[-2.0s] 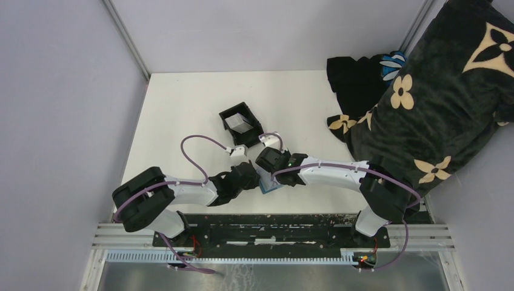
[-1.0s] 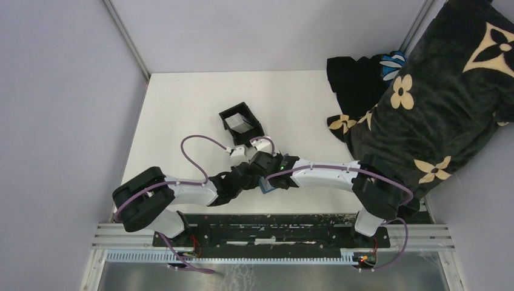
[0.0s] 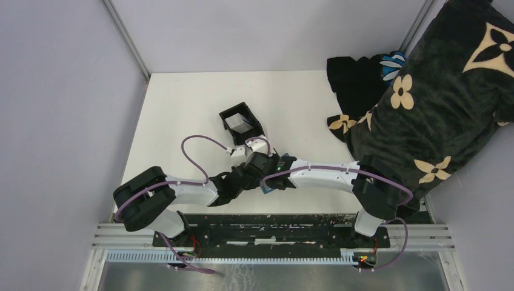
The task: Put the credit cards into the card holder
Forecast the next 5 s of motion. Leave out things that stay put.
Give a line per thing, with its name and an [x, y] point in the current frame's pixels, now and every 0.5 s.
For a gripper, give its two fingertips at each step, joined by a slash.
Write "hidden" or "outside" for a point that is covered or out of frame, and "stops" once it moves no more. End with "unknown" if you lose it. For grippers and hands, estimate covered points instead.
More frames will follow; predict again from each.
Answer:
robot's left gripper: [258, 176]/[259, 176] [258, 176]/[259, 176] [258, 176]/[259, 176] [257, 176]/[257, 176] [252, 176]/[253, 176] [250, 175]/[251, 175] [245, 153]/[246, 153] [224, 131]/[226, 130] [221, 132]/[227, 128] stops
robot's right gripper: [274, 169]/[280, 166] [274, 169]/[280, 165] [270, 171]/[276, 168] [265, 175]/[270, 172] [264, 179]/[269, 176] [260, 181]/[265, 178] [255, 158]/[263, 154] [241, 119]/[251, 115] [236, 117]/[246, 113] [235, 118]/[244, 115] [234, 117]/[237, 116]

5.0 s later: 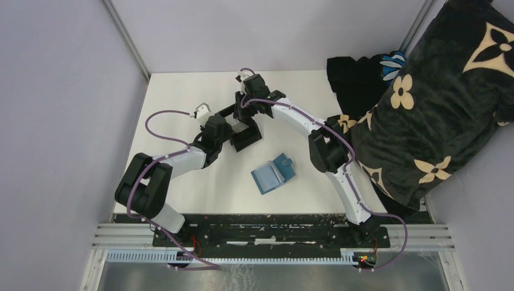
silver credit card: [239, 125] [239, 125] [239, 125] [241, 124] [244, 123] [246, 121] [257, 130] [266, 152] [266, 162] [268, 163] [271, 165]
robot's left gripper: [223, 130]/[229, 126] [223, 130]/[229, 126] [223, 130]/[229, 125] [223, 130]/[229, 125] [223, 130]/[230, 126] [224, 130]/[232, 125] [228, 128]/[236, 123] [244, 144]/[252, 143] [253, 149]/[259, 152] [262, 161]/[264, 164] [266, 166]/[266, 166]
robot's right gripper: [234, 117]/[237, 116] [236, 118]/[239, 118] [236, 119]/[239, 118] [235, 118]/[238, 117] [240, 113]/[241, 113] [248, 112]/[248, 112] [258, 118]/[258, 118] [272, 146]/[272, 146] [268, 153]/[268, 153] stops

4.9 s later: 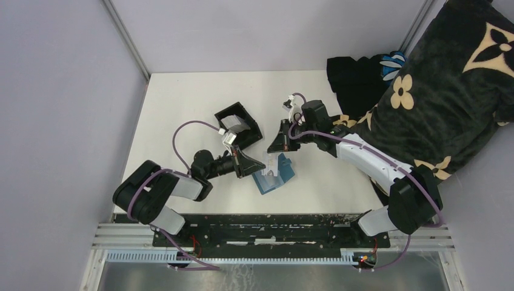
silver credit card: [271, 165] [271, 164] [265, 155] [264, 153] [263, 152] [261, 152] [259, 164] [259, 171] hidden hidden hidden
robot's left gripper: [265, 166]/[265, 166] [266, 165]/[266, 165] [260, 156]/[260, 156] [261, 157]/[261, 157] [261, 156]/[261, 156] [258, 154]/[259, 154] [246, 156]/[249, 155] [245, 170]/[245, 170] stops
robot's right gripper: [268, 150]/[268, 150] [267, 148]/[269, 148] [271, 148]/[278, 147] [269, 150]/[275, 150] [268, 152]/[272, 152] [266, 150]/[266, 150] [261, 166]/[261, 166] [261, 176]/[261, 176] [266, 177]/[266, 177] [263, 179]/[263, 179] [263, 181]/[263, 181]

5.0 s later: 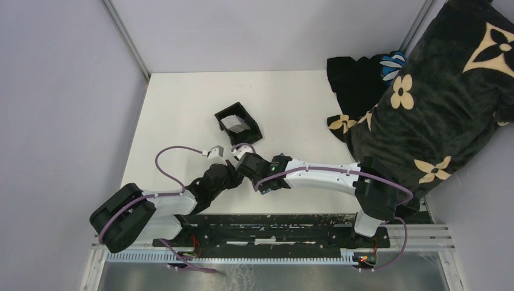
robot's left gripper: [244, 173]/[244, 173] [244, 173]/[244, 173] [244, 173]/[244, 173] [245, 172]/[245, 172] [250, 173]/[250, 173] [254, 181]/[254, 181] stops
robot's right gripper: [263, 181]/[263, 181] [264, 179]/[264, 179] [267, 175]/[267, 175] [271, 169]/[271, 169] [278, 166]/[278, 166] [277, 167]/[277, 167] [278, 168]/[278, 168] [280, 168]/[280, 168] [279, 167]/[279, 167] [282, 169]/[282, 169] [284, 170]/[284, 170]

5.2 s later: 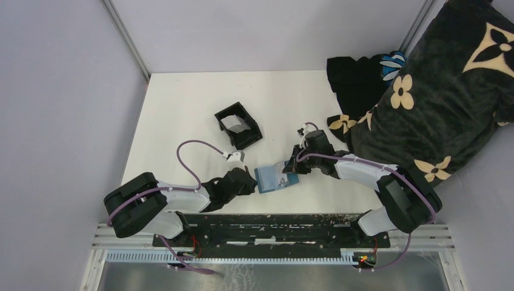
robot's right gripper: [283, 171]/[283, 171] [283, 171]/[283, 171] [283, 172]/[283, 172] [283, 172]/[283, 172] [284, 173]/[284, 173] [283, 173]/[283, 173] [283, 173]/[283, 173] [281, 180]/[281, 180] [278, 180]/[278, 180] [268, 175]/[271, 175] [279, 179]/[288, 177]

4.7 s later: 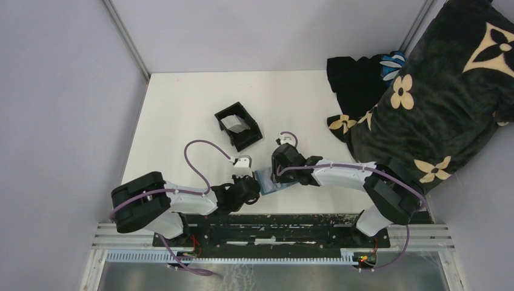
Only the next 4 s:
robot's left gripper: [257, 184]/[257, 184] [257, 184]/[257, 184] [257, 184]/[257, 184] [247, 179]/[247, 179] [223, 157]/[223, 157] [222, 143]/[222, 143] [225, 141]/[225, 141] stops
robot's right gripper: [272, 178]/[280, 177] [282, 176]/[292, 174] [278, 176]/[289, 172] [265, 169]/[277, 163] [243, 141]/[254, 134] [235, 121]/[246, 115] [234, 119]/[245, 115] [232, 120]/[242, 117] [233, 119]/[238, 118]

